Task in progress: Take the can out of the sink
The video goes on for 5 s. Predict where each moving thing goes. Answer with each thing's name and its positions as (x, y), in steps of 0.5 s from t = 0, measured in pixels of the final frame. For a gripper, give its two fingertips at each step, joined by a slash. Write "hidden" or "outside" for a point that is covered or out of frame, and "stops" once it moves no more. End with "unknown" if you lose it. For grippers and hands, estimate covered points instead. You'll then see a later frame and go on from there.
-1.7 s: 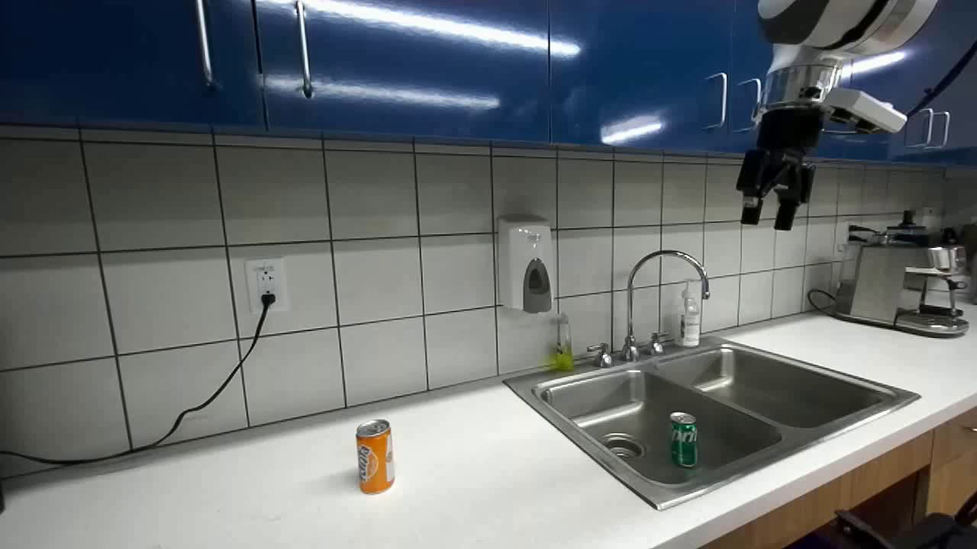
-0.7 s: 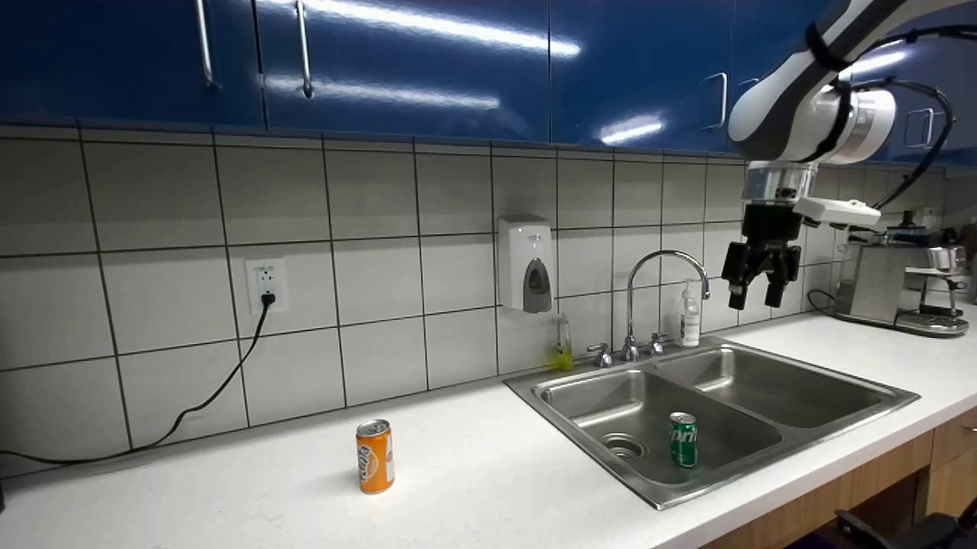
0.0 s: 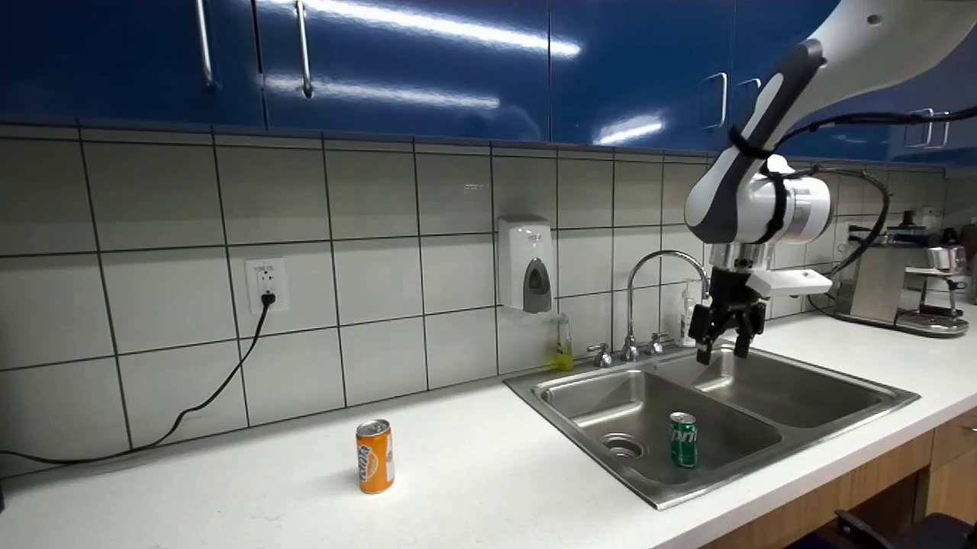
gripper: (738, 355)/(706, 363) (716, 385)/(683, 393) (712, 402)/(680, 411) (704, 405)/(675, 416) (702, 408)/(673, 419) (702, 415)/(673, 427) (702, 421)/(673, 432) (701, 423)/(673, 435) (698, 423)/(670, 435) stops

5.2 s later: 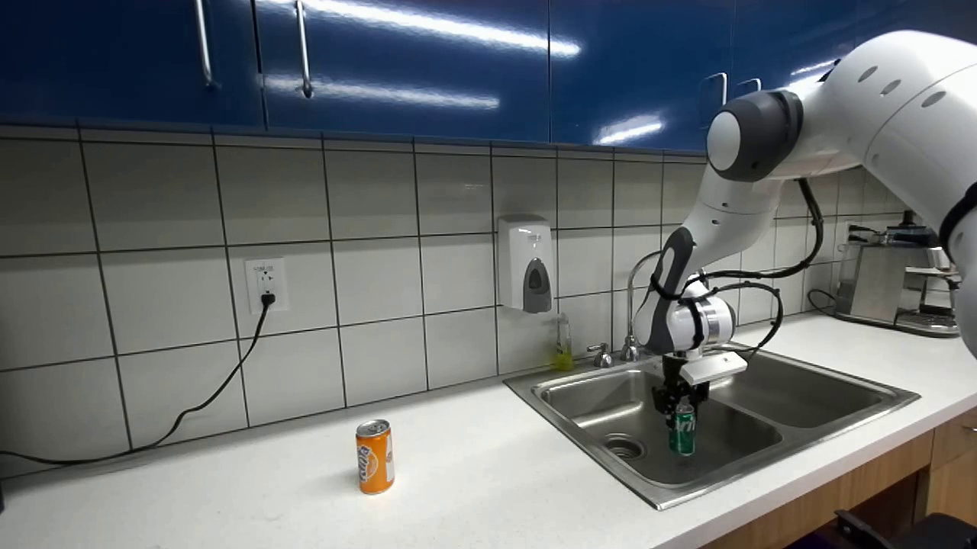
green Sprite can: (682, 430) (687, 406) (681, 390) (669, 385) (636, 402) (598, 421) (576, 436) (567, 446) (559, 456) stops
gripper: (692, 419)/(672, 426) (702, 393)/(683, 401) (698, 370)/(680, 378) (677, 369)/(661, 377) (644, 385)/(630, 393) (603, 402)/(589, 411) (575, 419)/(560, 430) (561, 429)/(546, 443) (560, 437)/(548, 454) (564, 440)/(554, 460) (568, 440)/(558, 462)

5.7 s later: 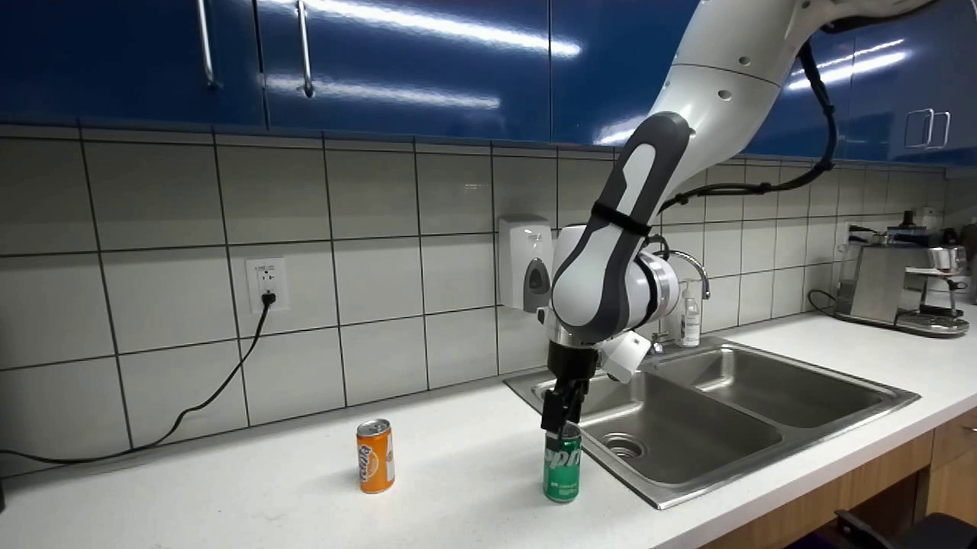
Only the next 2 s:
gripper: (570, 420)/(555, 447) (570, 385)/(554, 409) (595, 364)/(577, 384) (655, 345)/(634, 360) (718, 329)/(695, 338)

